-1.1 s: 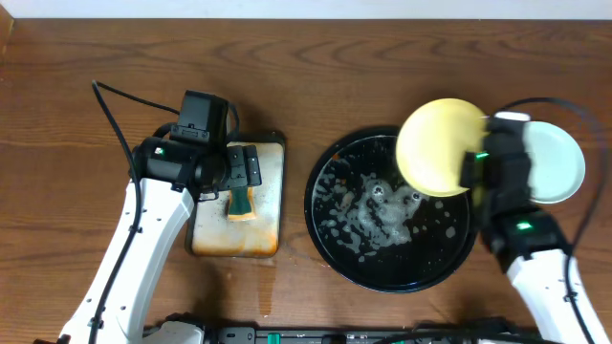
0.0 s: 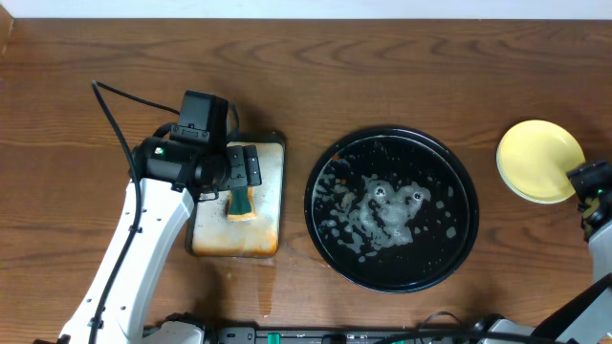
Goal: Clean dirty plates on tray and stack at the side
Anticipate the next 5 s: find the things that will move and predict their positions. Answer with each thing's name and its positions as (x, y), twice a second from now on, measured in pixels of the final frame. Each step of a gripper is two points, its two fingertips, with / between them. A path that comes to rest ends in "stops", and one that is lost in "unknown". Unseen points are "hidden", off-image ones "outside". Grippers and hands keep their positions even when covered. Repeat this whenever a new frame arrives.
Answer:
robot's left gripper: (209, 172)/(253, 165) (209, 172)/(253, 165) (209, 172)/(253, 165) (209, 172)/(253, 165) (209, 172)/(253, 165) (209, 172)/(253, 165) (209, 172)/(253, 165) (205, 174)/(250, 168) (157, 160)/(204, 151) (159, 191)/(204, 185) (170, 197)/(213, 191)
robot's right gripper: (587, 162)/(605, 196) (488, 140)/(519, 163) (409, 172)/(445, 171) (421, 194)/(471, 167) (430, 214)/(483, 197) (428, 205)/(481, 189) stops

